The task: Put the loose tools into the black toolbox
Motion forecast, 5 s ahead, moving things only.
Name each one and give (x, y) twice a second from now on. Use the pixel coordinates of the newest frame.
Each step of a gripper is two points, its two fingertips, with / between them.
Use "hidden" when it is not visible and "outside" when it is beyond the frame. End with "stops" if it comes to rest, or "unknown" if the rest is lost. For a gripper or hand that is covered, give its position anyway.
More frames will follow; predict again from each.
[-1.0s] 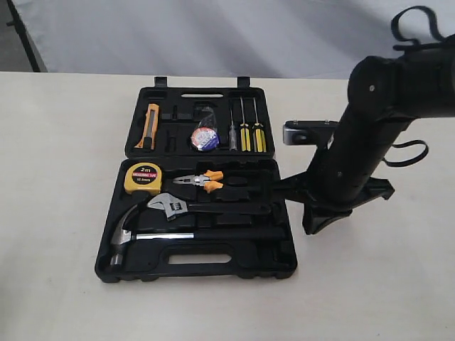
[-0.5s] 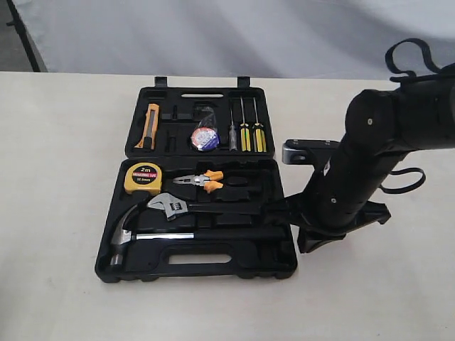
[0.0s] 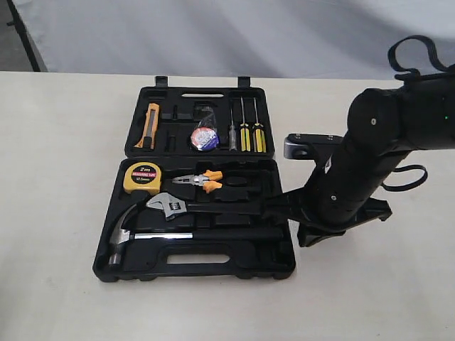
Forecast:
robot's right gripper: (302, 241)/(302, 241) (289, 265)/(289, 265) (390, 227)/(390, 227) outside outside outside outside outside outside outside outside

